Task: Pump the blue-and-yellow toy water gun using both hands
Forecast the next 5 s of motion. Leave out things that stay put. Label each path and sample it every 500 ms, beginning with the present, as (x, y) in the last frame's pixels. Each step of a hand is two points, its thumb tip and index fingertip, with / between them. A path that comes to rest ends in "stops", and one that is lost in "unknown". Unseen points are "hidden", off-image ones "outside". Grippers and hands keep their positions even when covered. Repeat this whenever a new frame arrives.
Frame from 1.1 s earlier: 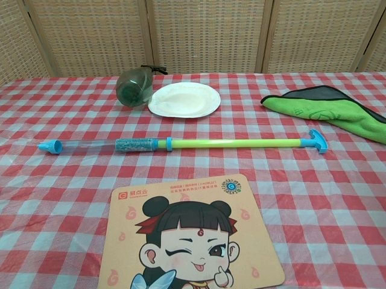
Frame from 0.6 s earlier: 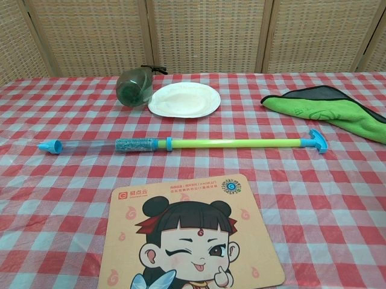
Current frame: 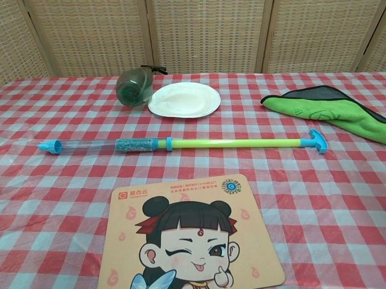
blue-and-yellow toy water gun: (183, 144) (183, 144) (183, 144) (183, 144) (183, 144) (183, 144) (183, 140) (181, 127) (175, 96) (169, 85) (165, 82)
right robot hand: outside (365, 118)/(345, 93) (325, 141)/(315, 121) (307, 143)/(300, 128) (303, 147)/(298, 136) (300, 150)/(297, 139) (300, 143)/(298, 132) (301, 128)/(301, 118) (304, 106)/(305, 94) (301, 97)/(303, 85) (299, 92)/(300, 81)

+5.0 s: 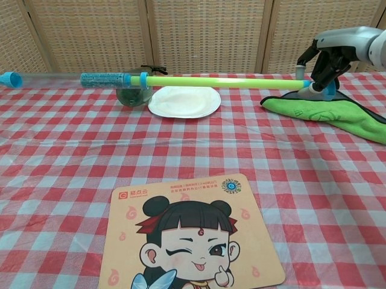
blue-and-yellow toy water gun: (165, 82) (167, 81) (166, 82) (166, 82) (167, 81) (168, 78) (167, 79) (168, 84) (175, 94) (192, 113) (206, 160)
left robot hand: outside (1, 77)/(11, 53) (4, 89)/(19, 66) (13, 91)/(23, 74) (19, 89)/(27, 76) (26, 83)/(35, 70) (43, 79)/(52, 67) (63, 83)/(72, 70) (75, 92)/(84, 78) (68, 101)/(87, 78) (57, 111)/(87, 63)
right robot hand: (299, 92)/(300, 81) (302, 90)/(303, 78) (302, 91)/(303, 78) (303, 91)/(304, 78) (302, 90)/(303, 76) (296, 89)/(296, 75) (281, 93)/(280, 79) (264, 101)/(263, 87) (261, 106)/(258, 92) (277, 118)/(267, 101) (303, 129)/(274, 84)

